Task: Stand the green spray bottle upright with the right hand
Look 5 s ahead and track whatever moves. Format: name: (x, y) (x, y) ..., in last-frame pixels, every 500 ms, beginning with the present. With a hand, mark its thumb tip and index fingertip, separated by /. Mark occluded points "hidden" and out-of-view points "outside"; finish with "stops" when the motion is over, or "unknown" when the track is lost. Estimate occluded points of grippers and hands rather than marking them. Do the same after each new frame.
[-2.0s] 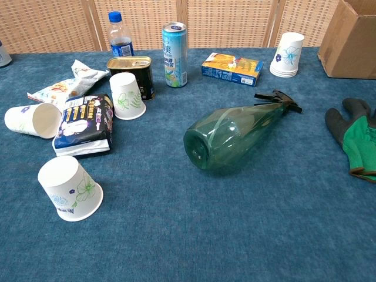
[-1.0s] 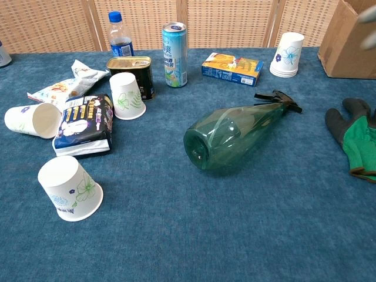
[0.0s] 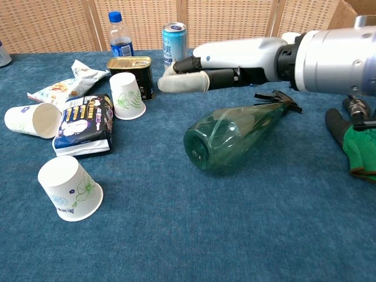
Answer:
green spray bottle: (236, 132) (237, 133) (250, 138) (283, 134) (303, 132) (311, 133) (314, 133) (314, 133) (314, 133) (311, 128) (307, 123)
right robot hand: (159, 85)/(164, 81) (179, 125)/(187, 118) (206, 166)/(212, 145) (267, 168)/(268, 138) (314, 162)/(310, 132) (327, 184)/(317, 148) (339, 176)/(331, 139) (344, 148)/(334, 116) (349, 193)/(338, 153) (363, 207)/(352, 163) (363, 173)/(358, 132)

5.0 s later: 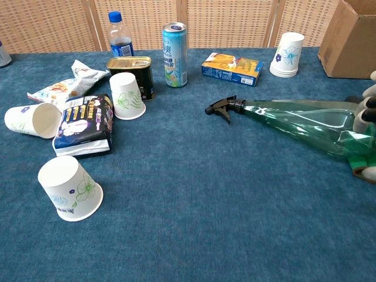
green spray bottle: (307, 123) (307, 123) (307, 123) (307, 123) (307, 123) (307, 123) (307, 123) (305, 122) (299, 121) (294, 106) (284, 75)
right robot hand: (363, 173)/(358, 132) (337, 118)/(324, 91) (272, 103)/(269, 68) (244, 109)/(245, 63) (247, 114)/(249, 73) (249, 122)/(254, 87) (261, 129)/(261, 98) (266, 130)/(260, 101) (258, 129)/(250, 100) (245, 99)/(245, 63) (237, 45)/(251, 6)

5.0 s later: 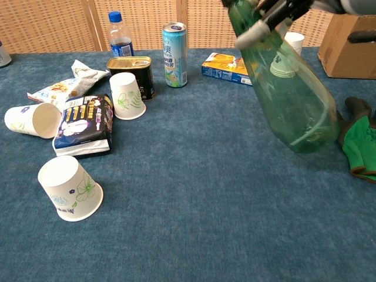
green spray bottle: (284, 75) (266, 58) (250, 65) (242, 62) (247, 66) (247, 66) (256, 69) stops
right robot hand: (237, 45)/(251, 6) (253, 1)/(263, 0) (237, 16)/(253, 0) (227, 25)/(243, 1) (230, 41)/(246, 4) (231, 47)/(246, 6) (234, 49)/(233, 19) (239, 48)/(237, 13) (254, 43)/(251, 9) (276, 34)/(274, 8) (330, 48)/(321, 20)

